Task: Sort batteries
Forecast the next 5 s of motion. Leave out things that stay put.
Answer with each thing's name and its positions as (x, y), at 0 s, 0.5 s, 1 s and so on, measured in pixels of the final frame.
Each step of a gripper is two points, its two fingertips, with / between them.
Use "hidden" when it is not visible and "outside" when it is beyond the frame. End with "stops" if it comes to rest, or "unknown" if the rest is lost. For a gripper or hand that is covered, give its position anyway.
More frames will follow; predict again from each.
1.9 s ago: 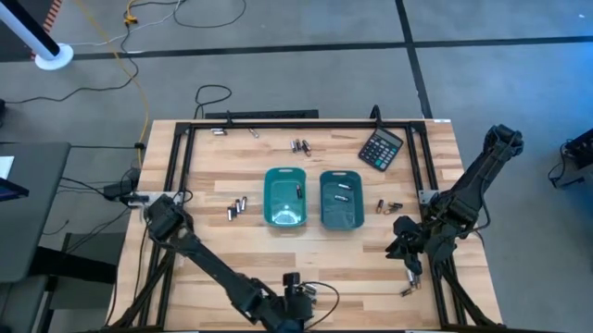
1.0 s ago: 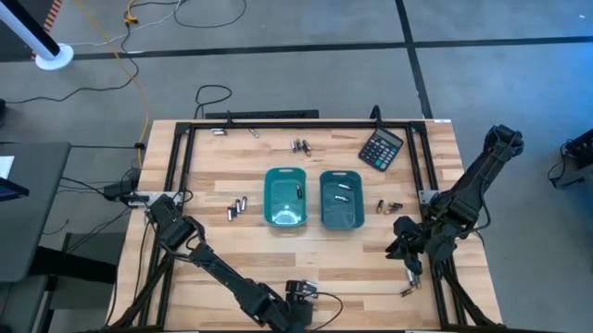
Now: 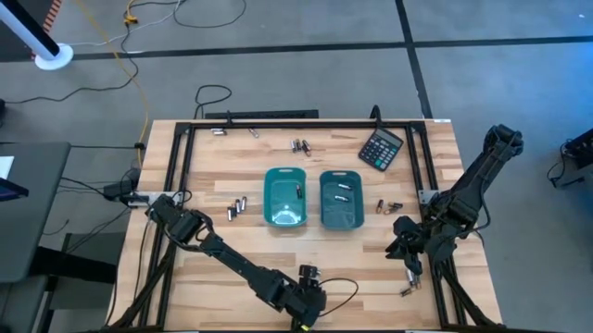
black and silver battery: (314, 270) (316, 262) (317, 255) (319, 248) (321, 241) (323, 235) stops
black and silver battery: (312, 277) (314, 270) (316, 263) (318, 256) (320, 246) (322, 240) (322, 238) stops
black and silver battery: (312, 284) (314, 279) (315, 274) (316, 268) (318, 263) hidden hidden hidden (325, 240) stops
robot's left gripper: (321, 293)/(319, 306) (318, 297)/(315, 309) (313, 295)/(312, 303) (311, 298)/(311, 301) (326, 282)/(326, 285) (302, 220)/(303, 223) (290, 185)/(291, 187) (287, 195)/(287, 198) (286, 197)/(286, 201) (286, 195)/(286, 201) (293, 187)/(293, 194)
robot's right gripper: (386, 258)/(386, 252) (386, 258)/(386, 252) (386, 258)/(386, 252) (387, 258)/(386, 252) (387, 258)/(386, 252) (385, 257)/(385, 251) (374, 241)/(375, 236) (366, 224)/(369, 220) stops

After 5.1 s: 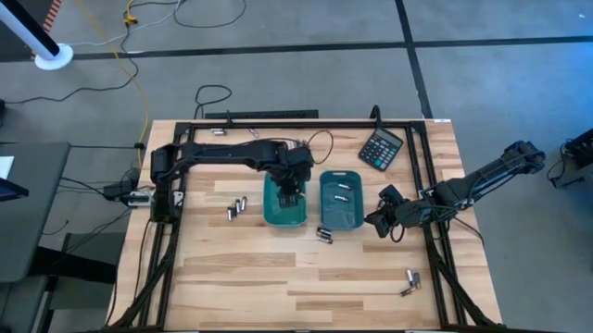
robot's left gripper: (294, 185)/(295, 191) (281, 180)/(284, 185) (264, 188)/(268, 194) (263, 206)/(267, 210) (264, 208)/(268, 212) (264, 208)/(268, 212) (269, 203)/(272, 209) (252, 181)/(255, 187) (233, 164)/(236, 170) (224, 159)/(227, 165) (224, 158)/(227, 164)
robot's right gripper: (364, 220)/(367, 217) (362, 208)/(364, 202) (381, 183)/(384, 177) (407, 191)/(412, 187) (396, 193)/(404, 185) (390, 192)/(397, 185) (370, 156)/(376, 150) (325, 142)/(331, 135) (301, 141)/(306, 136) (305, 141)/(312, 137) (309, 148)/(313, 145)

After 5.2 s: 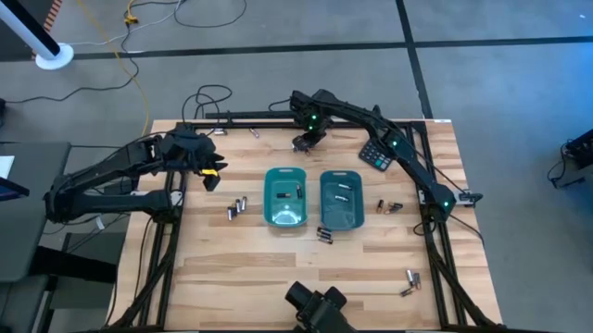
robot's right gripper: (310, 148)/(314, 145) (318, 151)/(318, 151) (320, 147)/(321, 147) (314, 145)/(320, 142) (317, 153)/(326, 149) (330, 156)/(334, 152) (332, 148)/(336, 144) (329, 143)/(333, 139) (322, 144)/(325, 140) (304, 146)/(308, 141) (306, 153)/(312, 144)

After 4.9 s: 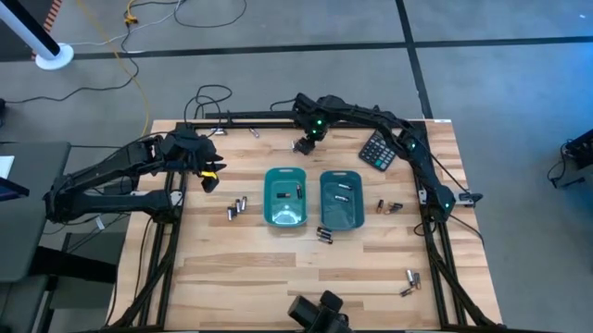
robot's right gripper: (305, 150)/(312, 141) (307, 153)/(313, 145) (315, 159)/(318, 155) (314, 155)/(316, 151) (320, 156)/(320, 154) (329, 156)/(330, 154) (319, 150)/(319, 148) (289, 180)/(289, 178) (293, 206)/(293, 204) (294, 207)/(294, 202) (300, 205)/(300, 197)

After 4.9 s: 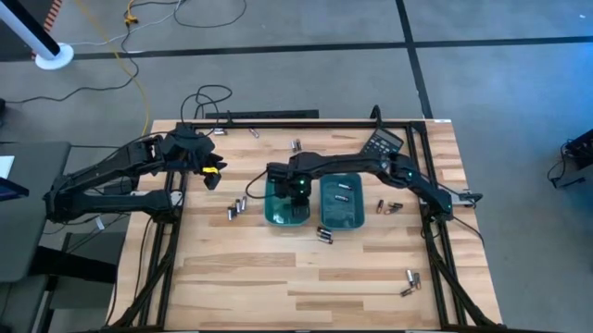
robot's left gripper: (223, 159)/(226, 164) (223, 158)/(226, 164) (225, 155)/(228, 160) (243, 152)/(247, 156) (239, 143)/(245, 146) (220, 145)/(233, 147) (224, 145)/(238, 146) (221, 141)/(237, 140) (217, 145)/(234, 143) (215, 144)/(231, 142) (216, 138)/(232, 135)
robot's right gripper: (299, 207)/(299, 199) (305, 187)/(305, 178) (355, 188)/(357, 182) (379, 198)/(381, 194) (383, 195)/(384, 191) (383, 182)/(386, 179) stops

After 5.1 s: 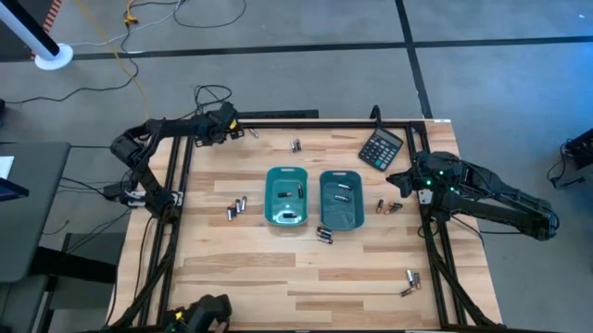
robot's left gripper: (213, 136)/(229, 132) (215, 134)/(230, 131) (213, 135)/(229, 134) (214, 136)/(229, 135) (213, 138)/(228, 138) (215, 138)/(226, 138) (216, 139)/(228, 139) (235, 135)/(247, 136) (281, 136)/(291, 144) (335, 157)/(340, 170) (332, 186)/(335, 199)

